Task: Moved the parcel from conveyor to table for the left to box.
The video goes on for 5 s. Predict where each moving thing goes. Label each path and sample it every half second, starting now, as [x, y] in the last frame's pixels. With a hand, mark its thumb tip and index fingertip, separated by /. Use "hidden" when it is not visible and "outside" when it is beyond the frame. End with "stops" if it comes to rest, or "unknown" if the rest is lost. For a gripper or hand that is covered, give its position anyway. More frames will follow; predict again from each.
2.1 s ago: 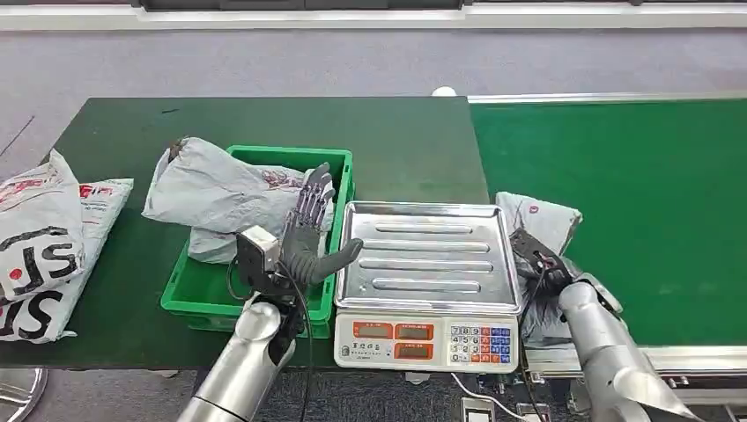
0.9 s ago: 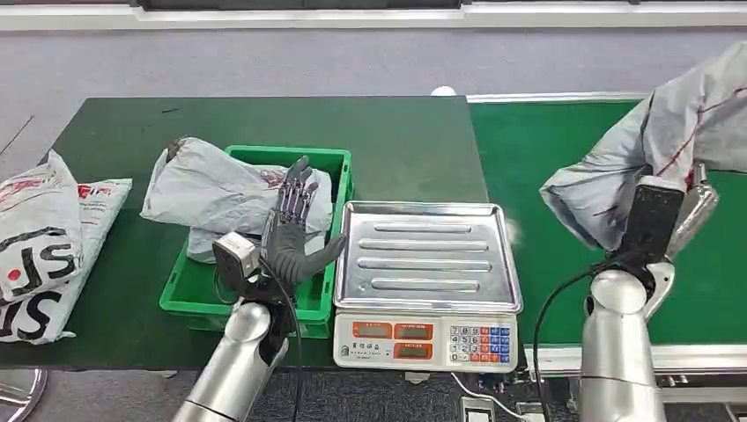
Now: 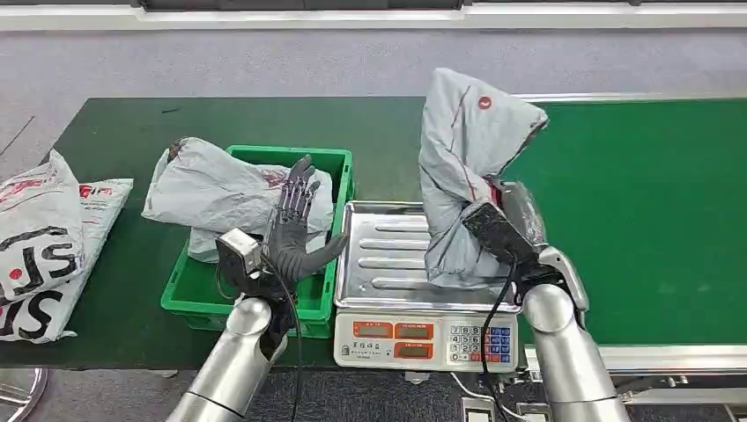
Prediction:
grey plastic parcel with red print: [473, 177] [448, 202] [414, 230] [411, 240] [412, 242] stops
left robot hand: [345, 235]/[308, 156] [344, 234]/[307, 156] [347, 231]/[307, 154] [344, 230]/[304, 154] [342, 231]/[302, 155] [340, 233]/[300, 157] [347, 240]/[309, 161] [389, 271]/[365, 180] [429, 298]/[429, 220] [433, 293]/[439, 239] [425, 287]/[424, 258]
right robot hand: [473, 212]/[490, 180] [449, 224]/[465, 195] [423, 247]/[430, 217] [414, 265]/[418, 208] [421, 253]/[435, 182] [432, 235]/[459, 151] [450, 215]/[492, 122] [484, 194]/[546, 101] [488, 194]/[550, 100] [480, 201]/[541, 105] [482, 208]/[545, 114]

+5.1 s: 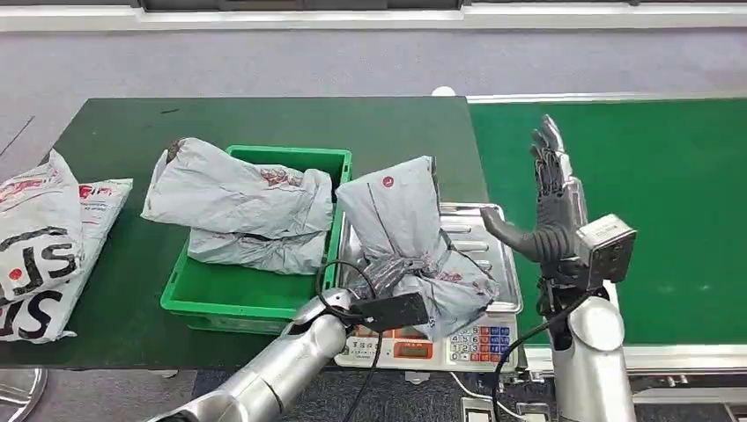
grey plastic parcel with red print: [414, 247] [403, 247] [318, 180] [305, 180] [313, 200] [320, 213] [327, 224] [290, 203] [241, 182] [214, 201] [209, 205]
left robot hand: [423, 286]/[420, 262] [410, 278]/[408, 253] [319, 214]/[306, 192] [311, 204]/[294, 182] [330, 211]/[312, 189] [350, 231]/[337, 208] [370, 255]/[364, 230] [326, 225]/[313, 201] [295, 233]/[286, 201] [274, 246]/[271, 223] [255, 250]/[251, 230]
right robot hand: [483, 210]/[546, 115] [482, 212]/[545, 118] [490, 194]/[559, 103] [494, 187]/[563, 98] [496, 184]/[563, 96] [490, 187]/[553, 98] [482, 192]/[542, 100] [479, 205]/[540, 113] [488, 209]/[550, 117] [500, 230]/[558, 136] [500, 230]/[559, 138]

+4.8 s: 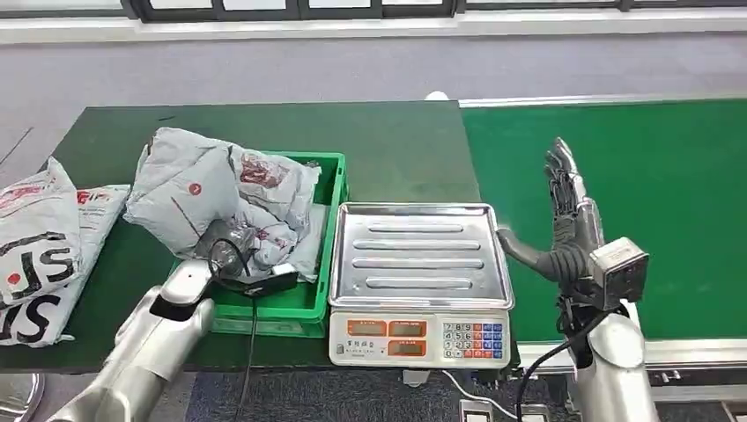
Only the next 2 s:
left robot hand: [257, 248]/[252, 228] [253, 253]/[250, 233] [286, 259]/[303, 205] stops
right robot hand: [500, 231]/[558, 139] [500, 230]/[560, 138] [508, 235]/[568, 145] [511, 239]/[575, 149] [512, 241]/[575, 150]

